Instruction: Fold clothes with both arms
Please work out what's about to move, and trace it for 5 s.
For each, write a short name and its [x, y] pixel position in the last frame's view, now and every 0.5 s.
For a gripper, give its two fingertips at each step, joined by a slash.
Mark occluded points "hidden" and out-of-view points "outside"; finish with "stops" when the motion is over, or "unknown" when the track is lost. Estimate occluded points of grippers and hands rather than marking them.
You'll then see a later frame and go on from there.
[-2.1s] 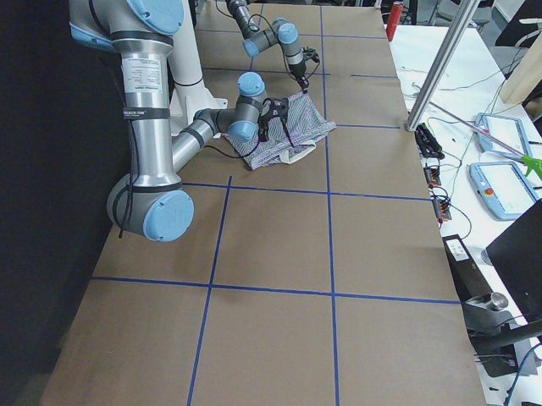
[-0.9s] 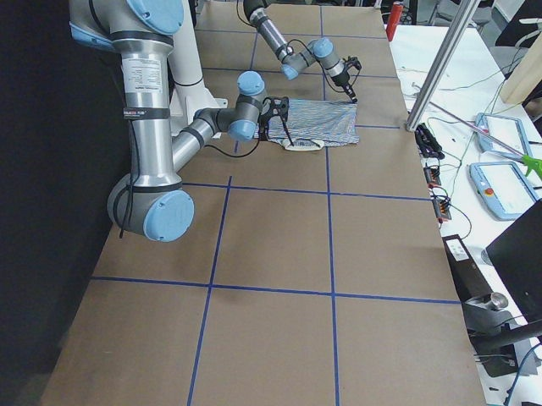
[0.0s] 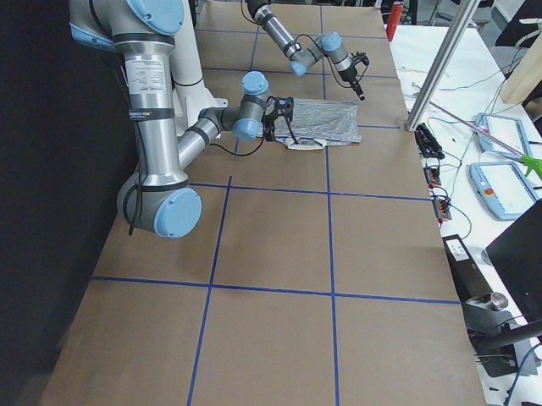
robot's left gripper: [359, 98]/[362, 102] [350, 83]/[354, 90] [344, 76]/[347, 83] stops
robot's right gripper: [275, 119]/[273, 139] [285, 114]/[284, 130] [277, 116]/[278, 128] [271, 126]/[273, 136] [269, 132]/[272, 142] [270, 143]/[273, 152] [277, 136]/[282, 147] [293, 126]/[298, 137] [290, 133]/[295, 143] [290, 139]/[294, 149] [295, 153]/[302, 163]

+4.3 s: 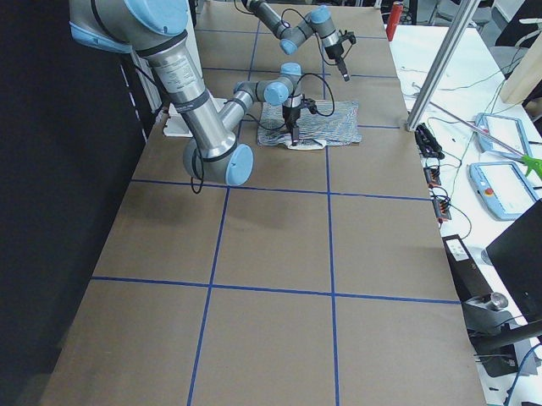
robot's left gripper: [344, 77]/[347, 83] [344, 77]/[347, 83] [344, 77]/[347, 83] [343, 76]/[346, 82] [342, 77]/[344, 83] [341, 77]/[344, 83] [341, 77]/[343, 83] [341, 77]/[344, 83] [341, 76]/[343, 82] [320, 75]/[326, 79] [279, 87]/[287, 94]
robot's right gripper: [289, 136]/[294, 146] [293, 145]/[299, 155] [298, 154]/[305, 165] [324, 130]/[332, 140] [329, 127]/[335, 137] [324, 133]/[331, 142] [324, 137]/[331, 147] [335, 150]/[344, 159] [350, 157]/[360, 169] [339, 134]/[347, 148] [316, 124]/[321, 140]

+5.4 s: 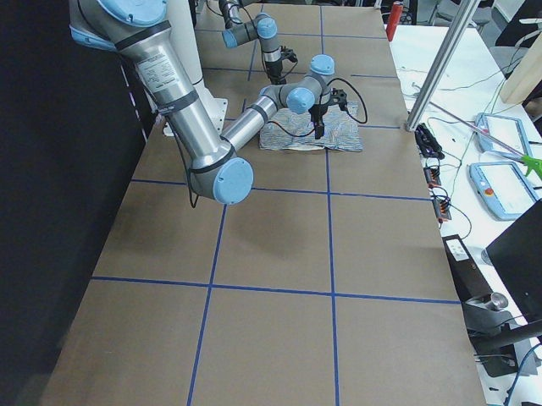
robot's left gripper: [274, 92]/[282, 101] [269, 96]/[276, 105] [264, 98]/[270, 108] [266, 102]/[269, 106] [268, 103]/[268, 103] [269, 95]/[269, 96] stops
robot's right gripper: [312, 121]/[316, 137] [312, 120]/[316, 137] [312, 121]/[316, 138] [312, 122]/[316, 138] [312, 122]/[315, 138] [302, 113]/[303, 130] [290, 110]/[282, 124] [277, 114]/[263, 125] [272, 122]/[257, 131] [271, 127]/[257, 136] [271, 128]/[257, 136]

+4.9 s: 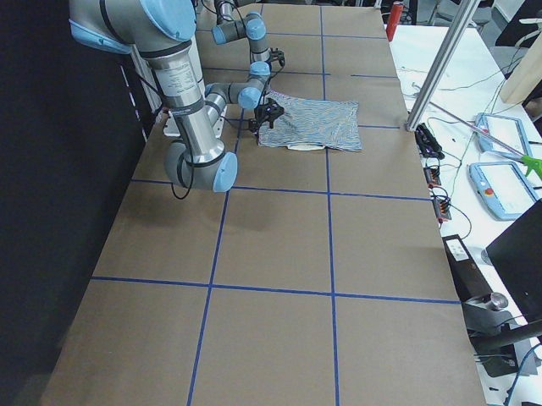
striped shirt with white collar: [310, 124] [309, 124] [308, 124] [306, 124] [302, 124] [299, 124] [305, 124] [312, 124] [316, 124] stops
robot's left gripper: [268, 95]/[268, 95] [268, 95]/[268, 95] [268, 95]/[268, 95] [258, 92]/[258, 92] [246, 87]/[246, 88] [265, 89]/[265, 90] [276, 94]/[276, 95] [314, 91]/[314, 92] [337, 80]/[343, 86] [336, 74]/[342, 80] [339, 40]/[342, 47]
robot's right gripper: [271, 128]/[257, 137] [266, 132]/[262, 134] [265, 129]/[264, 130] [256, 122]/[255, 123] [251, 120]/[250, 121] [268, 119]/[267, 120] [275, 121]/[274, 122] [315, 122]/[314, 124] [356, 122]/[351, 134] [368, 126]/[365, 142] [370, 174]/[374, 194]

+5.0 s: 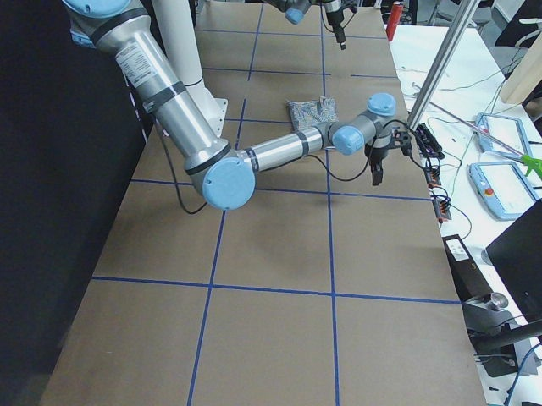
robot's left gripper: [339, 39]/[342, 46] [330, 45]/[336, 51] [322, 84]/[333, 88] [321, 99]/[328, 101] [321, 100]/[325, 101] [320, 99]/[324, 101] [318, 98]/[325, 101] [321, 101]/[321, 101] [329, 94]/[329, 94] [332, 90]/[334, 91] [337, 66]/[343, 73]
robot's right gripper: [369, 176]/[373, 195] [332, 227]/[338, 252] [320, 235]/[325, 262] [321, 231]/[326, 258] [322, 230]/[326, 256] stops

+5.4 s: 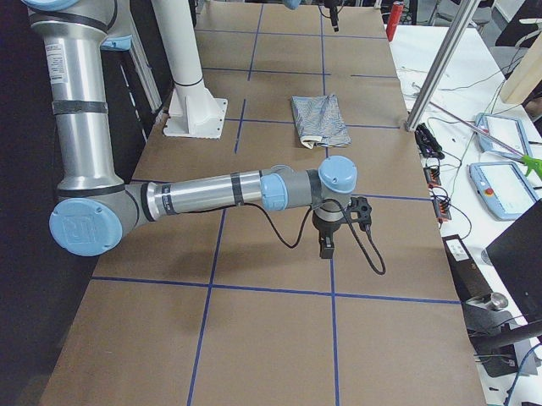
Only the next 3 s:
robot's left gripper: [337, 29]/[338, 38] outside/[326, 2] outside outside/[310, 3] outside/[306, 4] stops
robot's right gripper: [321, 227]/[324, 255] [307, 243]/[308, 271] [303, 252]/[303, 280] [299, 258]/[298, 287] [298, 260]/[297, 290] [300, 251]/[297, 281] [299, 251]/[295, 281]

